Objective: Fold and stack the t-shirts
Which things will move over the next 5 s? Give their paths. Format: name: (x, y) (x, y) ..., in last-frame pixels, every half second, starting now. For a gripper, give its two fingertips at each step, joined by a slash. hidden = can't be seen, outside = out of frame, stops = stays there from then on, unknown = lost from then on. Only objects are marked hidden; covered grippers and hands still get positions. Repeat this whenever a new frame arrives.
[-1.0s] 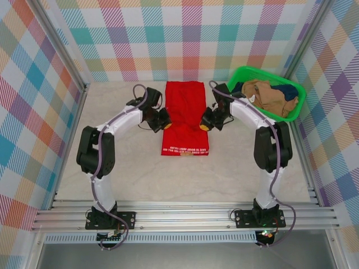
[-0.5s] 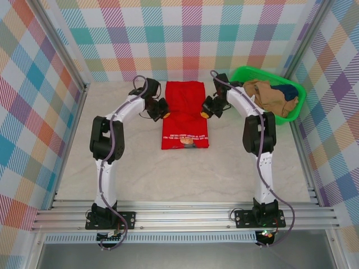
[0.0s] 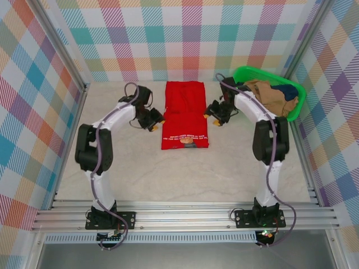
red printed t-shirt: (185, 117) (185, 117) (185, 117) (186, 124) (188, 136) (190, 149) (190, 145) (190, 139) (190, 133) stops
robot's left gripper: (157, 127)/(162, 123) (159, 149)/(165, 143) (161, 149)/(166, 143) (165, 149)/(165, 148) (164, 159)/(164, 159) (167, 172)/(167, 172) (167, 144)/(167, 144) (169, 120)/(169, 120) (161, 117)/(164, 112) (167, 126)/(173, 121) (168, 129)/(169, 129)
robot's right gripper: (206, 118)/(213, 123) (204, 142)/(210, 148) (206, 146)/(206, 146) (206, 146)/(206, 146) (209, 160)/(209, 160) (215, 177)/(215, 178) (214, 147)/(214, 147) (212, 119)/(212, 119) (209, 106)/(216, 112) (212, 124)/(218, 130) (203, 130)/(206, 132)

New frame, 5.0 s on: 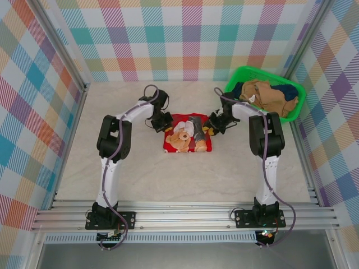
red printed t-shirt: (188, 133) (145, 123) (142, 122) (140, 120) (128, 109) (116, 100) (114, 98) stops
robot's left gripper: (168, 129)/(169, 129) (125, 119)/(128, 116) (143, 138)/(148, 127) (151, 138)/(152, 128) (134, 124)/(134, 116) (119, 113)/(118, 104) (118, 116)/(119, 98) (107, 122)/(116, 109) (89, 155)/(107, 142) (103, 147)/(122, 141) (107, 141)/(126, 136)
robot's right gripper: (203, 130)/(206, 133) (169, 121)/(174, 127) (192, 120)/(197, 127) (206, 125)/(211, 132) (207, 128)/(212, 135) (208, 129)/(213, 137) (210, 122)/(219, 132) (238, 112)/(256, 122) (246, 149)/(266, 154) (245, 144)/(265, 147) (249, 130)/(268, 134)

